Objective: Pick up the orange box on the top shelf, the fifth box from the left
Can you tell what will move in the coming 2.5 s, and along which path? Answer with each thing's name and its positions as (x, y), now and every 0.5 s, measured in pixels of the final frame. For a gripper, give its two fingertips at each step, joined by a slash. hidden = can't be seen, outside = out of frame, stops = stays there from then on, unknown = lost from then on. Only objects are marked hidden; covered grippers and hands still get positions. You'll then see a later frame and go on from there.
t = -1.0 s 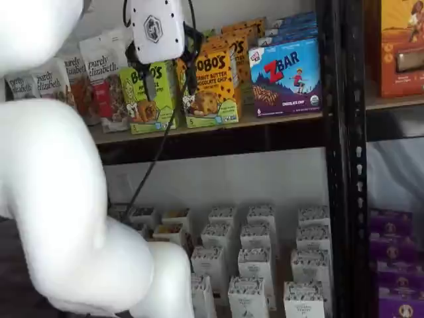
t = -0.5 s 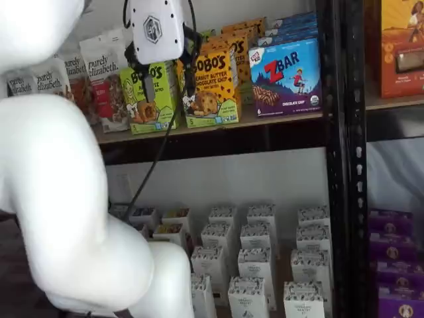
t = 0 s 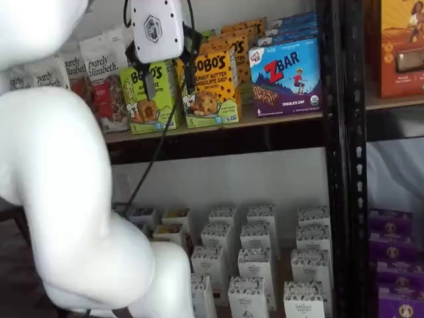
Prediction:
gripper: (155, 96)/(192, 91) (158, 86)/(193, 80) (161, 71)/(195, 69) (169, 67)/(202, 60) (172, 65)/(205, 61) (175, 64)/(208, 61)

